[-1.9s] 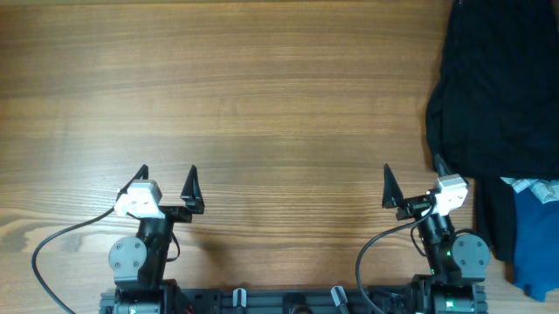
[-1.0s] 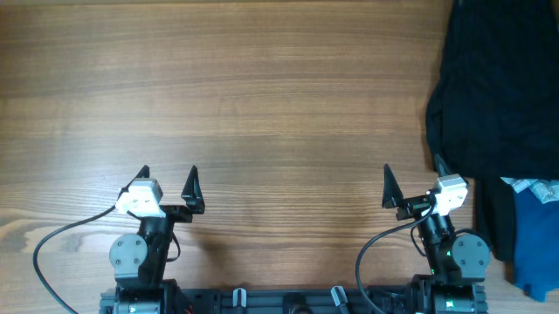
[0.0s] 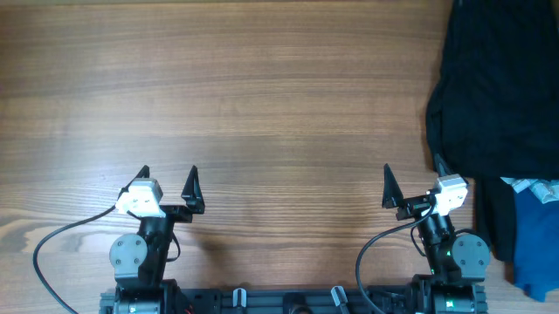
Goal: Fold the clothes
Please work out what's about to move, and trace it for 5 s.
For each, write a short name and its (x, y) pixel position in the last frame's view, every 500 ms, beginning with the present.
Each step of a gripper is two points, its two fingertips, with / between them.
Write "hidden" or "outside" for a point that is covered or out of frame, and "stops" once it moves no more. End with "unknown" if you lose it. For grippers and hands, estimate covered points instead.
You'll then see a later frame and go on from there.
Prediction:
robot's left gripper: (149, 167)/(193, 168) (149, 167)/(193, 168) (149, 167)/(193, 168) (149, 167)/(193, 168) (151, 161)/(196, 166) (148, 131)/(193, 126) (148, 127)/(193, 118) (150, 120)/(194, 111) stops
robot's right gripper: (388, 166)/(434, 156) (388, 166)/(434, 156) (388, 166)/(434, 156) (386, 165)/(435, 149) (383, 167)/(432, 143) (375, 100)/(416, 82) (376, 66)/(416, 52) (422, 99)/(460, 110) (440, 106)/(467, 119) (445, 108)/(461, 115) (450, 112)/(451, 112)

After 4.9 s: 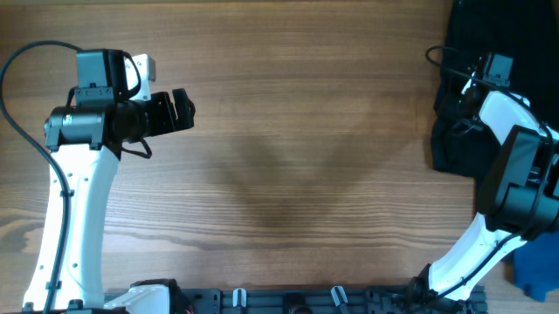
black shorts: (502, 99) (472, 101) (460, 101) (460, 101) (452, 103) (437, 106) (423, 109) (371, 126) (340, 137) stops
robot's left gripper: (149, 117)/(193, 108) (148, 108)/(192, 100) (114, 110)/(157, 95) (111, 117)/(154, 100) (112, 118)/(154, 101) (112, 120)/(155, 103) (105, 112)/(148, 95) (75, 119)/(117, 96) (79, 117)/(121, 95) (90, 119)/(130, 97) (91, 119)/(130, 96)
robot's right gripper: (453, 112)/(453, 112) (410, 78)/(410, 78) (270, 112)/(270, 112) (386, 85)/(418, 99) (464, 91)/(493, 114) (468, 101)/(468, 101) (358, 80)/(358, 80) (222, 135)/(223, 135) (292, 81)/(331, 83) (318, 105)/(338, 109) (300, 92)/(300, 92)

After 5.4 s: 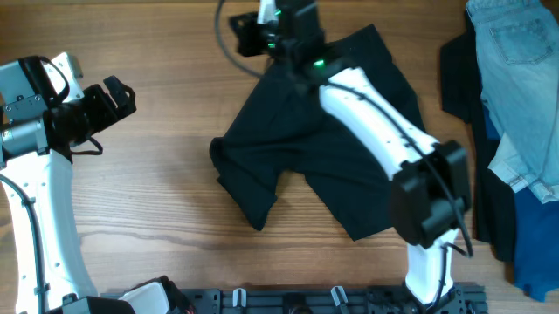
black shorts: (340, 137) (340, 137) (335, 133) (330, 130) (322, 128) (312, 127) (302, 126) (300, 126) (300, 126) (300, 126) (297, 117)
robot's left gripper: (93, 114)/(132, 92) (94, 115)/(133, 93) (94, 115)/(133, 93) (94, 114)/(133, 93) (93, 113)/(132, 91) (93, 113)/(132, 92) (140, 120)/(180, 106) (173, 129)/(212, 121) (174, 132)/(212, 118) (174, 129)/(212, 115) (176, 148)/(214, 134)
robot's right gripper: (226, 20)/(226, 20) (304, 74)/(339, 85) (310, 101)/(330, 109) (283, 58)/(284, 59) (213, 26)/(226, 27) (269, 41)/(307, 46) (326, 95)/(367, 101) (328, 114)/(368, 120) (335, 145)/(371, 150) (335, 145)/(371, 152) (347, 112)/(377, 121)

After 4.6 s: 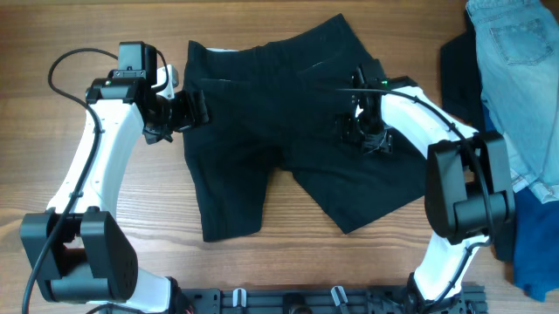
black shorts: (300, 126) (297, 114) (299, 112) (300, 110) (300, 110) (302, 108) (320, 97) (322, 98) (323, 98) (319, 100) (309, 108)
robot's left gripper: (174, 129)/(212, 115) (177, 159)/(215, 145) (195, 169)/(231, 159) (228, 173)/(228, 173) (210, 197)/(233, 193) (242, 205)/(244, 205) (264, 117)/(264, 117) (255, 78)/(255, 78) (229, 104)/(229, 104) (224, 96)/(224, 96) (183, 162)/(209, 151)
robot's right gripper: (336, 143)/(372, 150) (346, 103)/(375, 112) (343, 84)/(379, 93) (347, 84)/(385, 95) (347, 92)/(386, 103) (347, 91)/(385, 101) (345, 102)/(382, 113) (291, 110)/(328, 110) (295, 134)/(331, 136) (258, 144)/(293, 141) (309, 106)/(345, 115)

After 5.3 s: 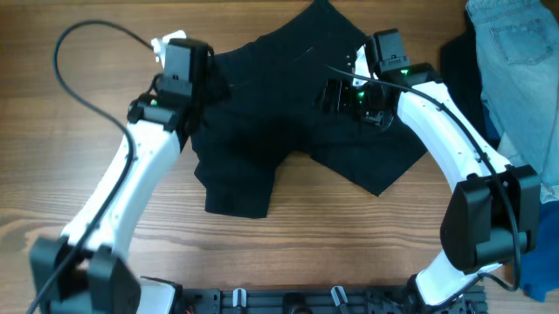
black shorts: (305, 111) (305, 111) (303, 111) (255, 130) (238, 136) (238, 136) (238, 134) (247, 121) (275, 101) stops
robot's left gripper: (180, 84)/(216, 71) (180, 78)/(213, 71) (196, 86)/(202, 85) (143, 137)/(144, 137) (127, 155)/(132, 146) (122, 153)/(152, 131) (136, 116)/(180, 107) (150, 114)/(192, 106) (151, 112)/(192, 104) (156, 142)/(191, 132) (160, 170)/(187, 155)
robot's right gripper: (316, 105)/(352, 114) (317, 111)/(353, 119) (318, 114)/(354, 122) (317, 110)/(353, 118) (337, 93)/(375, 102) (353, 98)/(385, 111) (365, 94)/(366, 95) (369, 42)/(369, 42) (377, 21)/(409, 36) (358, 65)/(392, 79) (324, 102)/(359, 106)

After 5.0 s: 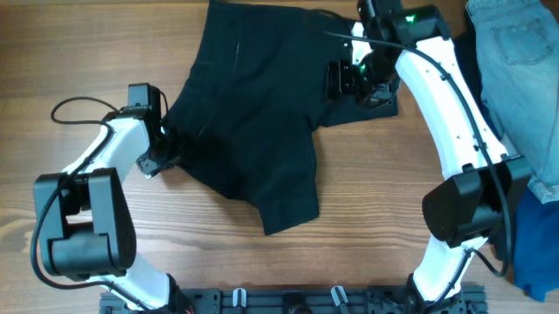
black shorts: (275, 101) (260, 115) (254, 123) (254, 123) (269, 106) (290, 112) (288, 113) (288, 113) (290, 110) stops
robot's left gripper: (160, 170)/(187, 155) (127, 190)/(152, 167) (128, 190)/(153, 167) (133, 188)/(159, 166) (142, 190)/(167, 170) (156, 199)/(177, 184) (141, 180)/(168, 164) (178, 196)/(196, 178) (194, 192)/(205, 178) (200, 177)/(201, 177) (199, 180)/(200, 180)
robot's right gripper: (324, 102)/(359, 106) (312, 146)/(343, 147) (271, 195)/(296, 187) (262, 212)/(280, 201) (335, 143)/(335, 143) (364, 121)/(390, 120) (372, 120)/(416, 128) (368, 157)/(406, 178) (364, 165)/(396, 188) (370, 173)/(397, 192) (382, 190)/(383, 190)

